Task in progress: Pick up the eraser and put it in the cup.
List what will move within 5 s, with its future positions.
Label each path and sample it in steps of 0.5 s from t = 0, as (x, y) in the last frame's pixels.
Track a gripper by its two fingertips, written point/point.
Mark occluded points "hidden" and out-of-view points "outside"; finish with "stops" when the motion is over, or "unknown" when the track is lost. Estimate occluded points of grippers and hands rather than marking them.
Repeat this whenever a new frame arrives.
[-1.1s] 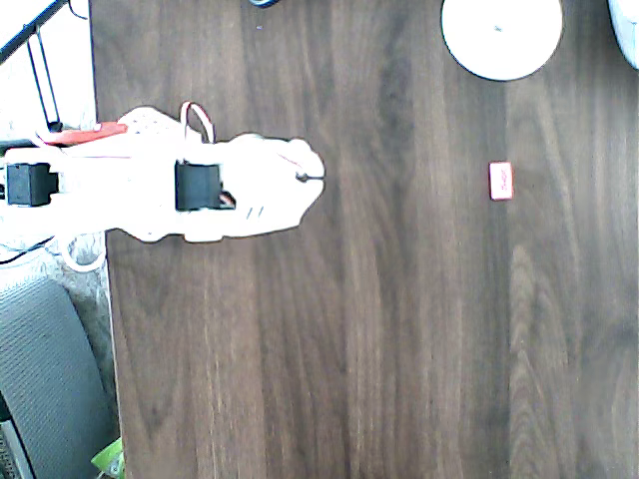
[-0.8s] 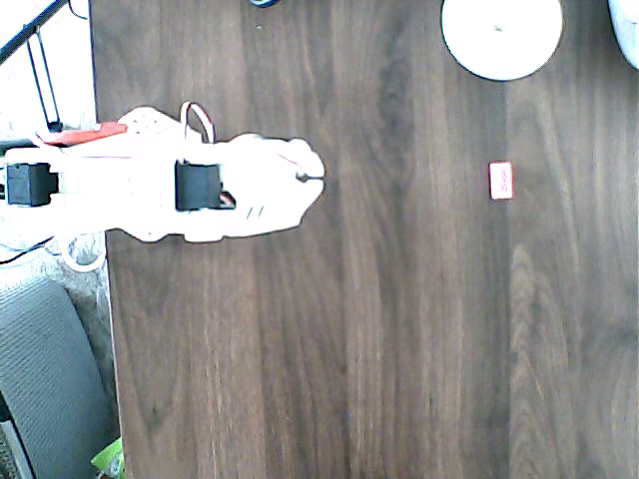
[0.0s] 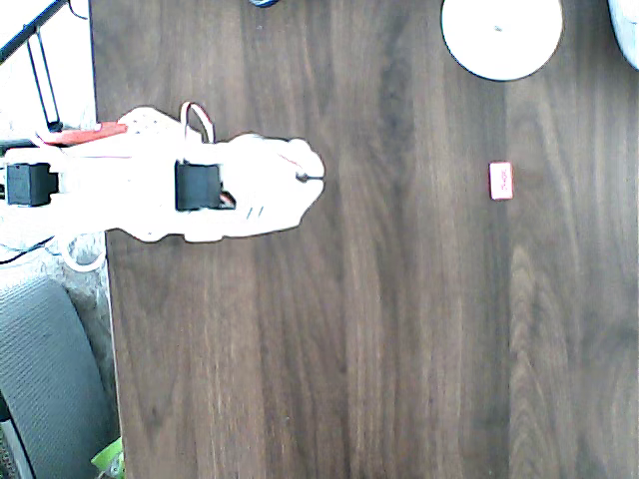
white robot gripper: (323, 174)/(323, 182) (323, 168)/(323, 176) (347, 138)/(341, 152) (473, 163)/(460, 194) (501, 167)/(489, 203) (504, 169)/(495, 204) (506, 179)/(501, 205) (521, 161)/(518, 182) (519, 30)/(522, 47) (510, 16)/(515, 37) (501, 2)/(507, 28)

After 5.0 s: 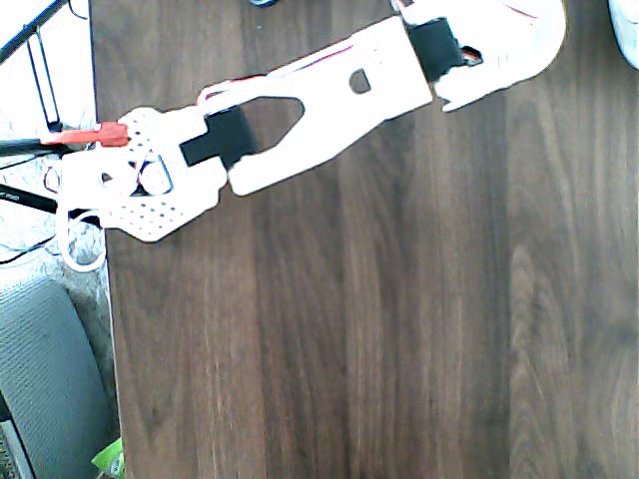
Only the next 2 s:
white robot gripper: (501, 2)/(507, 28) (394, 93)/(397, 109) (370, 146)/(372, 157) (330, 167)/(332, 176) (326, 158)/(323, 179)

